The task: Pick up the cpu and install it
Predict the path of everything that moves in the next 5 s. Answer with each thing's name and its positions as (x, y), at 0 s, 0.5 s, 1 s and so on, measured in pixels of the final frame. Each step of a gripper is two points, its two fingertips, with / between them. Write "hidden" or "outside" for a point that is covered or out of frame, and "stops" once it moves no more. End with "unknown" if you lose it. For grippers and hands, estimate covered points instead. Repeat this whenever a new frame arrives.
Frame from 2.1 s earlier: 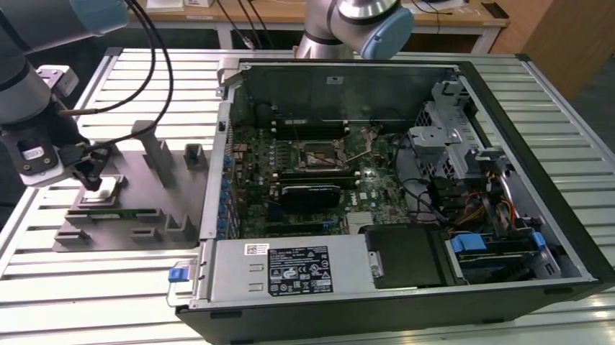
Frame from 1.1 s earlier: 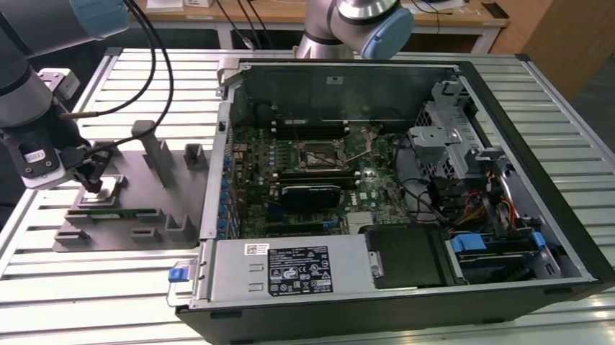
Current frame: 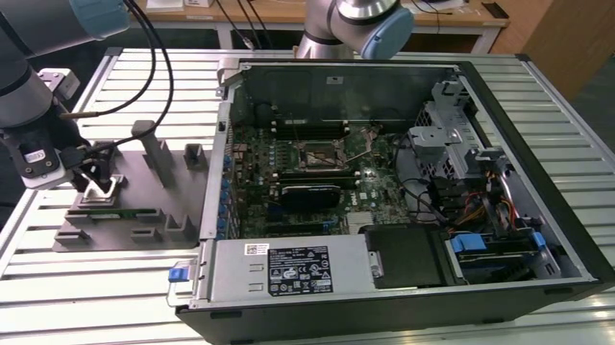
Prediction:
gripper: (109, 191)/(91, 190) (114, 190)/(85, 189) (117, 190)/(81, 189) (118, 190)/(81, 191) stops

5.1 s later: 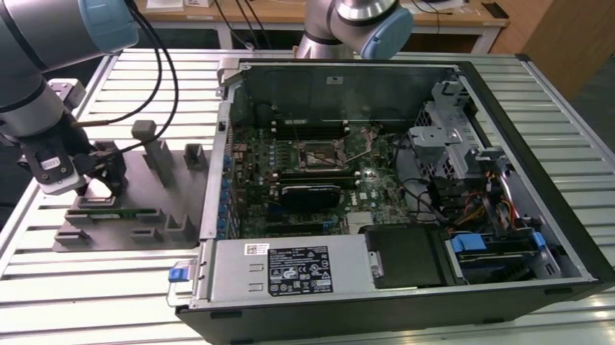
silver square CPU: (99, 190) (99, 190) (98, 189) (97, 188) (95, 185) (93, 183) (91, 181) (86, 176) (82, 171) (78, 166) (73, 160)
gripper: (120, 193)/(90, 194) (120, 193)/(89, 193) (118, 193)/(91, 193) (117, 193)/(91, 193) (116, 191)/(90, 191) (114, 188)/(87, 188) (111, 184)/(84, 184) (108, 180)/(81, 180) (105, 176)/(77, 176) (101, 170)/(72, 170) (97, 165)/(67, 165)

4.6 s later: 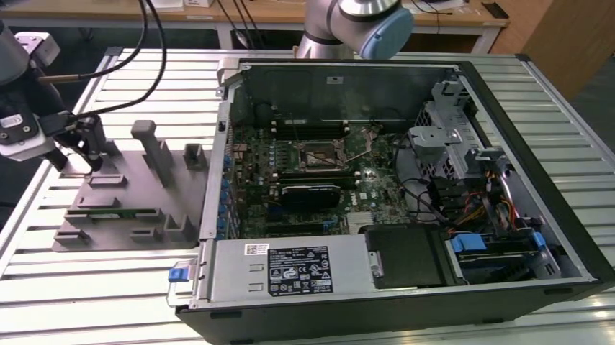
silver square CPU: (77, 165) (73, 159) (68, 154) (63, 147) (57, 141) (51, 135) (45, 129) (38, 123) (33, 116) (27, 109) (21, 103)
gripper: (100, 169)/(71, 169) (96, 164)/(66, 164) (92, 159)/(62, 159) (85, 150)/(54, 149) (82, 145)/(50, 144) (78, 139)/(45, 139) (74, 133)/(40, 133) (69, 127)/(35, 127) (64, 121)/(30, 121) (60, 114)/(24, 114) (55, 108)/(19, 107)

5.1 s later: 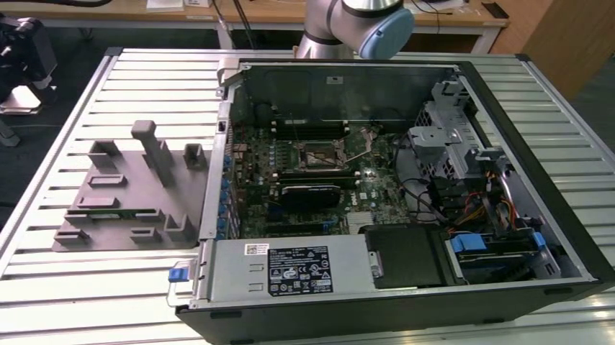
silver square CPU: (20, 101) (19, 99) (22, 99) (26, 99) (35, 98) (44, 98) (53, 98) (59, 98) (68, 98) (79, 97) (87, 97)
gripper: (54, 107)/(18, 106) (54, 106)/(17, 105) (55, 106)/(19, 105) (61, 106)/(25, 105) (69, 105)/(33, 105) (76, 105)/(40, 105) (84, 105)/(48, 105) (93, 105)/(57, 105) (101, 105)/(65, 105) (109, 105)/(73, 105) (116, 105)/(81, 105)

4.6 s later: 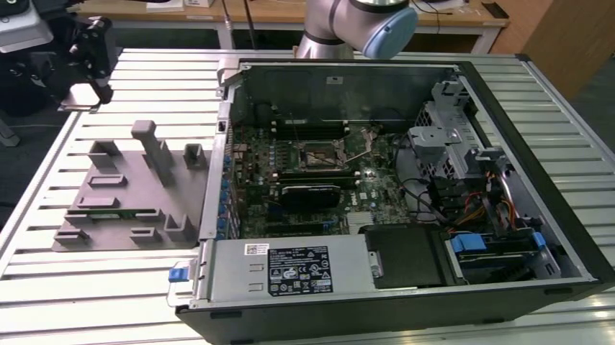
silver square CPU: (81, 97) (89, 97) (97, 96) (104, 96) (113, 96) (123, 96) (135, 95) (146, 95) (156, 95) (166, 94) (175, 94)
gripper: (110, 105)/(75, 105) (118, 105)/(83, 105) (126, 105)/(91, 104) (134, 104)/(98, 104) (142, 104)/(107, 104) (151, 104)/(116, 104) (161, 104)/(126, 103) (171, 103)/(137, 103) (181, 103)/(147, 102) (191, 102)/(157, 102) (199, 102)/(165, 102)

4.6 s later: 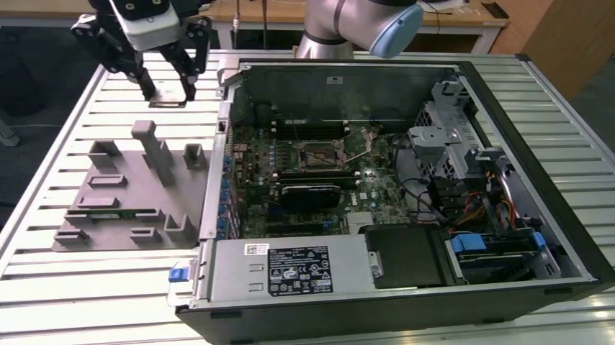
silver square CPU: (168, 94) (177, 94) (186, 93) (195, 93) (204, 93) (211, 93) (217, 93) (224, 93) (234, 92) (239, 92) (245, 92)
gripper: (193, 102)/(158, 102) (201, 102)/(167, 102) (209, 102)/(175, 102) (217, 102)/(184, 102) (226, 102)/(192, 101) (233, 102)/(200, 101) (240, 102)/(206, 101) (247, 101)/(214, 101) (254, 101)/(221, 101) (260, 101)/(227, 101) (266, 101)/(233, 101)

